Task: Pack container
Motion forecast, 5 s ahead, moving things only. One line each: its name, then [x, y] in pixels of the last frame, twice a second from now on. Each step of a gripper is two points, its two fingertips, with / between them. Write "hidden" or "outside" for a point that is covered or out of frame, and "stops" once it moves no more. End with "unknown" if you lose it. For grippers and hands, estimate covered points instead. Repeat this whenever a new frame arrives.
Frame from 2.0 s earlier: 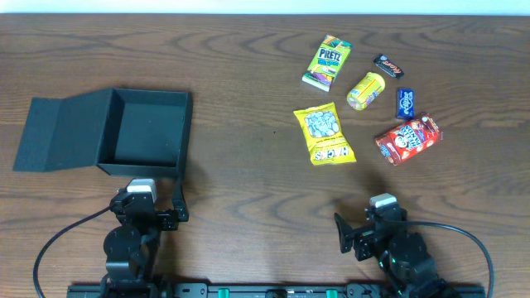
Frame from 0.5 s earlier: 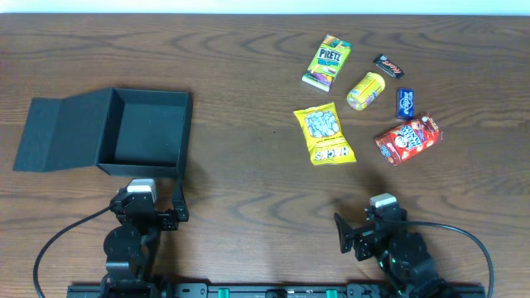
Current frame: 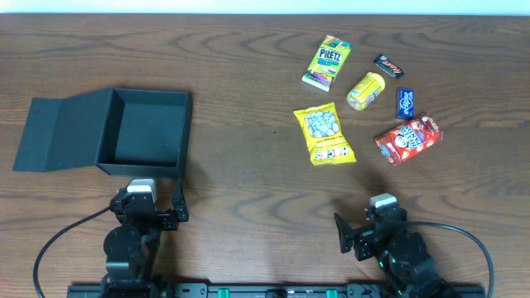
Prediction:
dark box with hinged lid: [105, 132] [105, 132] [105, 132] [105, 132] [102, 138] [111, 139] [190, 112] [252, 106] [255, 109] stops
left gripper: [118, 190]/[179, 180] [128, 185]/[192, 179] [104, 149]/[171, 146] [142, 145]/[188, 143] [164, 145]/[191, 143] [180, 150]/[193, 150] [215, 169]/[226, 171] [233, 177]/[246, 177] [229, 172]/[254, 173] [220, 161]/[248, 172] [216, 156]/[241, 169]

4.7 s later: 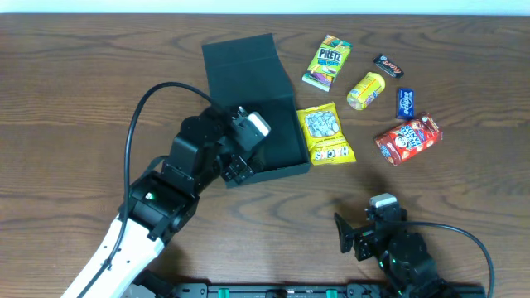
left gripper: [217, 157]/[243, 175] [216, 155]/[239, 165] [216, 153]/[236, 158] [217, 150]/[236, 155] [210, 142]/[241, 153] [187, 135]/[245, 154] [146, 147]/[219, 159] [116, 180]/[193, 181] stops
right gripper: [336, 214]/[369, 209] [336, 214]/[369, 209] [336, 214]/[369, 209] [336, 214]/[369, 209] [336, 214]/[369, 209] [336, 214]/[369, 209] [336, 214]/[369, 209] [336, 214]/[369, 209] [335, 205]/[373, 198] [333, 199]/[367, 198] [342, 174]/[382, 173]

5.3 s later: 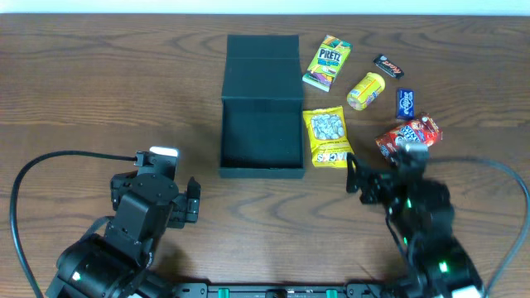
yellow Hacks candy bag: [330, 137] [330, 137] [330, 137] [329, 132] [321, 124] [302, 112] [262, 122] [256, 134] [254, 140] [256, 140] [247, 139]
right gripper: [349, 155]/[396, 152] [326, 137]/[369, 135] [316, 139]/[354, 135] [322, 135]/[344, 132] [315, 129]/[334, 127] [297, 120]/[317, 120] [253, 135]/[274, 134] [242, 138]/[269, 142] [248, 143]/[272, 145] [258, 145]/[274, 145] [252, 144]/[267, 145]

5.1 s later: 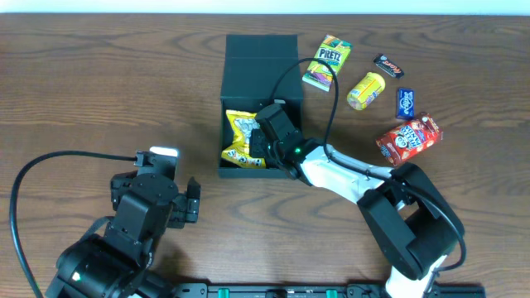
right gripper: [251, 144]/[265, 145] [251, 143]/[265, 144] [252, 138]/[266, 138] [251, 139]/[266, 139] [254, 142]/[269, 143] [272, 141]/[290, 141] [292, 142]/[312, 143] [293, 145]/[310, 146] [292, 148]/[306, 148] [295, 149]/[309, 148] [297, 145]/[317, 146]

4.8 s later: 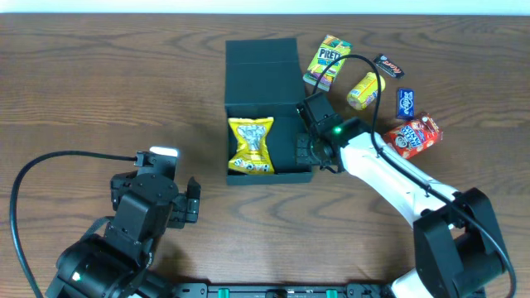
green Pretz box: [327, 63] [327, 63] [327, 63] [327, 63] [327, 63] [327, 63] [327, 63] [327, 63] [329, 64] [333, 64] [346, 60]
right gripper: [300, 150]/[314, 149] [291, 137]/[323, 141] [291, 96]/[336, 103] [318, 61]/[357, 71] [311, 38]/[349, 48] [313, 48]/[348, 58] [313, 50]/[348, 60] [312, 53]/[348, 60] [315, 56]/[347, 62] [320, 58]/[348, 63] [333, 53]/[363, 58]

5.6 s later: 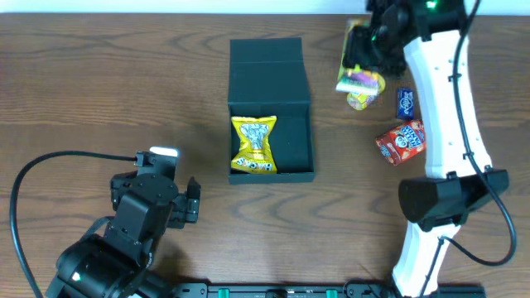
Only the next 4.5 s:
green Pretz box: [362, 56] [288, 106] [282, 147] [284, 147] [293, 147] [296, 147] stops
right gripper: [348, 46]/[381, 51] [269, 103]/[306, 98] [263, 139]/[301, 137] [265, 140]/[302, 139] [273, 141]/[309, 138] [274, 141]/[312, 139] [280, 143]/[313, 141] [284, 140]/[314, 138] [279, 123]/[313, 119] [351, 86]/[389, 94]

